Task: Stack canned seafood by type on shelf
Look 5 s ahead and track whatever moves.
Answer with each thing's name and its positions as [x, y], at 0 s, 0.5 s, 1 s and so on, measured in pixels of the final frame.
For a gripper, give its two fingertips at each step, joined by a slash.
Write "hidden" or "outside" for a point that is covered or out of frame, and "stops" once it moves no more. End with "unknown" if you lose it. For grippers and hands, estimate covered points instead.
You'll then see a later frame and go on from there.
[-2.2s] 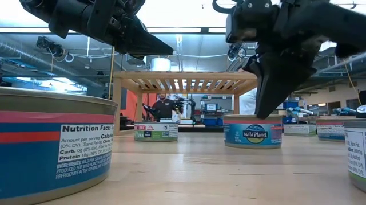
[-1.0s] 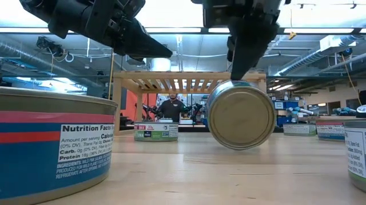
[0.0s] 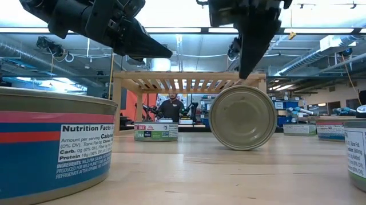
blue Wild Planet salmon can: [242, 118] [242, 118] [241, 118] [241, 118] [239, 118] [229, 107] [217, 51] [217, 41] [220, 43] [223, 45] [228, 40]
robot's left gripper: [170, 54]/[170, 54] [170, 55]/[170, 54] [170, 55]/[170, 55] [170, 55]/[170, 55] [165, 54]/[165, 54] [167, 56]/[167, 56] [167, 56]/[167, 56] [167, 56]/[167, 56] [167, 56]/[167, 56] [167, 57]/[167, 57] [174, 44]/[174, 44]
robot's right gripper: [246, 73]/[244, 78] [256, 60]/[251, 70] [243, 79]/[242, 83] [247, 96]/[245, 96] [245, 95]/[242, 95] [235, 85]/[231, 83] [223, 31]/[221, 28] [215, 23]/[215, 14] [219, 34]/[217, 23] [224, 43]/[221, 33] [233, 34]/[232, 25]

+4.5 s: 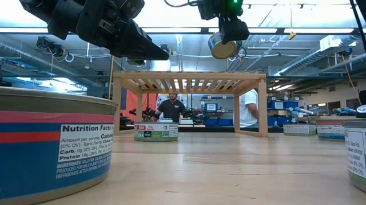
blue Wild Planet salmon can: [223, 45] [228, 40] [230, 38] [223, 51] [222, 61] [224, 65] [225, 66] [225, 66] [224, 69] stops
robot's left gripper: [167, 57]/[167, 57] [174, 44]/[174, 44] [163, 50]/[163, 50] stops
robot's right gripper: [224, 43]/[221, 33] [233, 34]/[232, 25] [231, 36]/[230, 26] [220, 53]/[219, 44] [225, 64]/[223, 55] [225, 67]/[223, 57] [229, 69]/[225, 58] [226, 67]/[225, 58] [228, 71]/[228, 63] [227, 64]/[227, 55] [226, 45]/[227, 41]

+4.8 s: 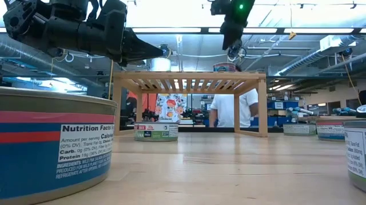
robot's left gripper: [163, 53]/[163, 53] [163, 53]/[163, 53] [163, 52]/[163, 52] [163, 47]/[163, 46] [163, 46]/[163, 46] [148, 68]/[148, 67] [78, 52]/[77, 51] outside [55, 74]/[53, 74] [138, 76]/[137, 76] [151, 116]/[151, 116]
robot's right gripper: [223, 50]/[226, 44] [230, 49]/[230, 49] [238, 78]/[238, 78] [282, 85]/[281, 85] [282, 93]/[280, 95] [287, 107]/[287, 107] [277, 103]/[277, 103] [275, 102]/[274, 102] [274, 102]/[273, 102] [272, 101]/[272, 101] [274, 110]/[273, 110]

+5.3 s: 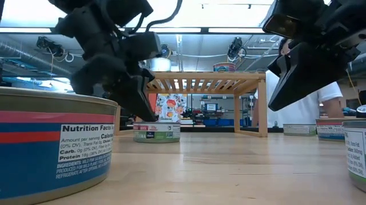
green and white tuna can: [157, 132] [157, 133] [157, 132] [157, 125] [160, 115] [167, 110] [171, 121] [172, 134] stops
robot's left gripper: [151, 123]/[151, 123] [153, 110]/[150, 111] [152, 126]/[149, 129] [150, 115]/[150, 115] [160, 86]/[160, 86] [176, 77]/[176, 77] [175, 92]/[175, 92] [174, 100]/[174, 100] [159, 103]/[154, 105] [156, 127]/[148, 131] [154, 127]/[153, 128]

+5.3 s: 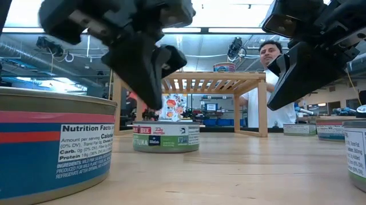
green and white tuna can: [166, 137] [166, 137] [166, 137] [166, 137] [166, 137] [166, 137] [166, 137] [168, 137] [162, 138] [146, 138] [146, 138]
robot's left gripper: [157, 109]/[157, 109] [163, 107]/[161, 106] [171, 111]/[168, 110] [165, 96]/[165, 91] [158, 112]/[160, 108] [155, 115]/[159, 108] [147, 120]/[150, 114] [147, 132]/[151, 127] [147, 128]/[147, 127] [162, 98]/[162, 98] [144, 124]/[143, 122]

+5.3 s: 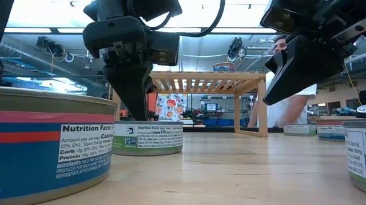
green and white tuna can: [146, 138] [144, 137] [143, 137] [144, 137] [147, 137] [148, 137] [153, 137] [165, 136] [177, 136] stops
robot's left gripper: [142, 126]/[141, 125] [151, 121]/[151, 121] [161, 102]/[161, 102] [164, 111]/[164, 111] [176, 115]/[176, 115] [191, 84]/[191, 84] [147, 108]/[147, 108] [168, 118]/[168, 118] [182, 95]/[182, 95] [150, 64]/[150, 64] [143, 65]/[143, 65]
robot's right gripper: [268, 103]/[267, 104] [268, 103]/[267, 104] [268, 103]/[267, 104] [254, 85]/[253, 85] [247, 78]/[246, 78] [248, 79]/[247, 79] [233, 48]/[232, 49] [225, 52]/[225, 53] [219, 49]/[219, 49] [201, 60]/[200, 60] [187, 99]/[185, 99]

